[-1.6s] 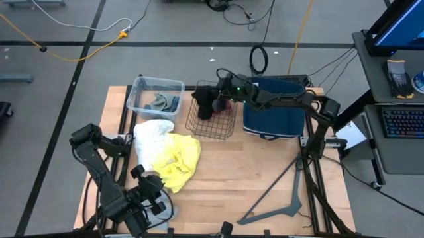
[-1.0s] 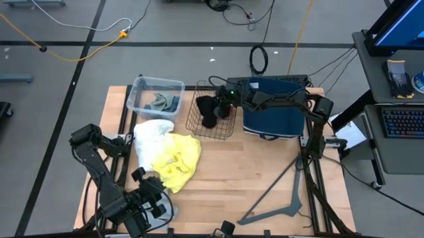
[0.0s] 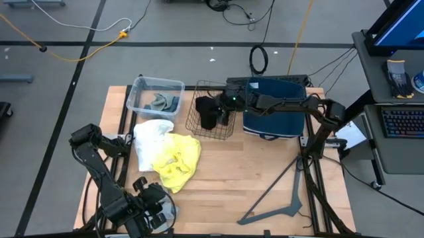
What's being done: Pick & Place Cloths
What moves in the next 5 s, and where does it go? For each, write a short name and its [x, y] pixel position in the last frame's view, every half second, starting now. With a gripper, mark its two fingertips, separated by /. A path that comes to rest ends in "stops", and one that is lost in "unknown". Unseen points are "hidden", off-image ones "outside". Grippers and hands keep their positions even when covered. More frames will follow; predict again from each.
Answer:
light grey cloth: [160, 208] [160, 208] [160, 208] [161, 207] [162, 207] [165, 204] [171, 199] [187, 185] [203, 174] [209, 173] [214, 171]
robot's left gripper: [161, 194]/[164, 200] [156, 201]/[161, 212] [158, 199]/[161, 210] [158, 200]/[161, 210] [164, 204]/[164, 205] [162, 201]/[162, 201] [168, 192]/[168, 192] [187, 177]/[187, 177] [202, 170]/[202, 170] [210, 168]/[210, 168] [214, 167]/[214, 167]
robot's right gripper: [212, 112]/[215, 100] [216, 114]/[219, 100] [227, 122]/[228, 107] [232, 135]/[232, 121] [234, 154]/[233, 140] [235, 176]/[230, 161] [237, 187]/[230, 171] [232, 189]/[225, 174] [217, 171]/[217, 154] [212, 165]/[212, 149] [212, 157]/[212, 154]

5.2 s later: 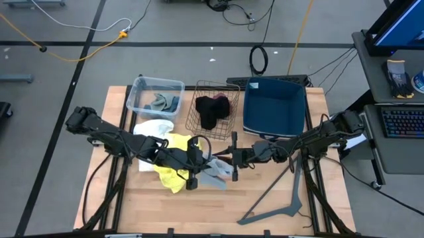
light grey cloth: [214, 171] [210, 164] [207, 160] [206, 157] [211, 159] [211, 147] [211, 129] [214, 106] [212, 102] [209, 107] [207, 114]
robot's left gripper: [214, 165]/[214, 166] [208, 160]/[208, 161] [200, 152]/[201, 153] [203, 147]/[203, 148] [212, 156]/[213, 156] [209, 164]/[209, 170] [191, 180]/[190, 192] [174, 169]/[176, 178] [160, 163]/[163, 170] [155, 163]/[159, 170] [155, 164]/[159, 170]
robot's right gripper: [212, 155]/[212, 155] [211, 149]/[211, 149] [213, 151]/[213, 151] [215, 162]/[214, 150] [214, 150]/[215, 139] [215, 140]/[215, 140] [216, 116]/[216, 116] [219, 91]/[219, 91] [218, 83]/[218, 83] [212, 93]/[212, 93] [211, 102]/[211, 102]

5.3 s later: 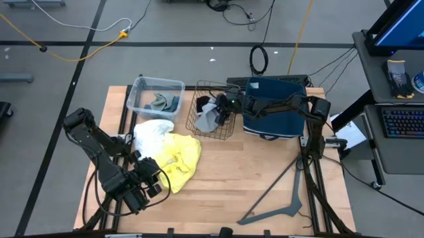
robot's left gripper: [155, 164]/[159, 170] [155, 164]/[159, 171] [156, 165]/[160, 172] [149, 158]/[154, 164] [141, 166]/[145, 172] [143, 167]/[147, 173] [142, 163]/[146, 168] [145, 162]/[147, 166] [147, 167]/[147, 167] [142, 167]/[142, 167] [145, 163]/[145, 163]
robot's right gripper: [211, 106]/[211, 106] [211, 110]/[212, 106] [217, 116]/[219, 107] [219, 117]/[220, 107] [220, 120]/[221, 110] stops

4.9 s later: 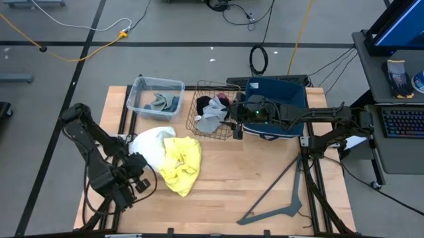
white cloth: [152, 149] [161, 160] [165, 166] [189, 164] [195, 159] [202, 147] [208, 141] [213, 142] [217, 144] [225, 132] [242, 110]
yellow cloth: [181, 164] [187, 167] [195, 173] [192, 174] stops
robot's left gripper: [143, 163]/[143, 163] [152, 163]/[152, 163] [159, 155]/[159, 155] [170, 146]/[170, 146] [185, 130]/[185, 130] [194, 115]/[194, 115] [205, 114]/[205, 114] [219, 116]/[219, 116] [221, 122]/[221, 123] [214, 136]/[214, 141] [201, 142]/[201, 146]
robot's right gripper: [220, 122]/[221, 111] [219, 126]/[220, 115] [218, 134]/[218, 123] [213, 147]/[211, 134] [216, 161]/[213, 148] [217, 158]/[217, 146] [214, 151]/[216, 138] [213, 144]/[214, 132] [214, 138]/[214, 137] [220, 118]/[220, 118] [251, 87]/[251, 87]

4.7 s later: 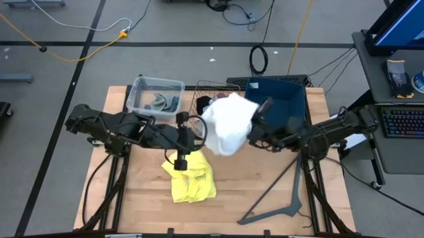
white cloth: [229, 124] [250, 100] [271, 76] [272, 82] [270, 94] [270, 103] [270, 106] [270, 110] [270, 113] stops
robot's left gripper: [205, 140]/[205, 144] [201, 143]/[202, 148] [200, 143]/[200, 147] [198, 148]/[198, 152] [193, 153]/[194, 157] [191, 163]/[191, 167] [190, 167]/[190, 171] stops
robot's right gripper: [229, 107]/[229, 107] [265, 74]/[265, 74] [283, 49]/[283, 49] [279, 53]/[279, 53] [273, 78]/[273, 78] [276, 89]/[276, 89] [274, 92]/[274, 92] [271, 99]/[271, 99] [275, 108]/[275, 108] [273, 110]/[275, 108] [273, 118]/[278, 113]

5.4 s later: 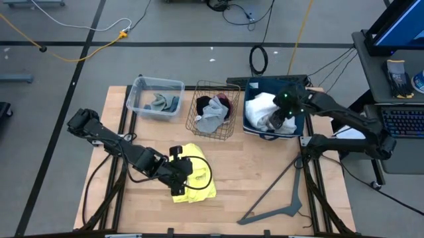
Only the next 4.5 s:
yellow cloth: [191, 175] [191, 175] [191, 175] [191, 175] [192, 175] [196, 175] [200, 178] [204, 178] [206, 169] [209, 167]
robot's left gripper: [192, 169]/[192, 173] [188, 178]/[188, 181] [186, 181]/[186, 185] [191, 174]/[192, 182] [191, 166]/[194, 182] [192, 170]/[194, 182] [205, 177]/[205, 180] [205, 177]/[205, 180] [204, 163]/[204, 167] [207, 161]/[206, 165]
robot's right gripper: [271, 118]/[275, 114] [260, 119]/[262, 114] [256, 125]/[256, 118] [256, 126]/[255, 120] [256, 127]/[255, 120] [256, 127]/[255, 120] [256, 127]/[255, 120] [255, 126]/[254, 119] [254, 135]/[251, 126] [248, 157]/[243, 148]

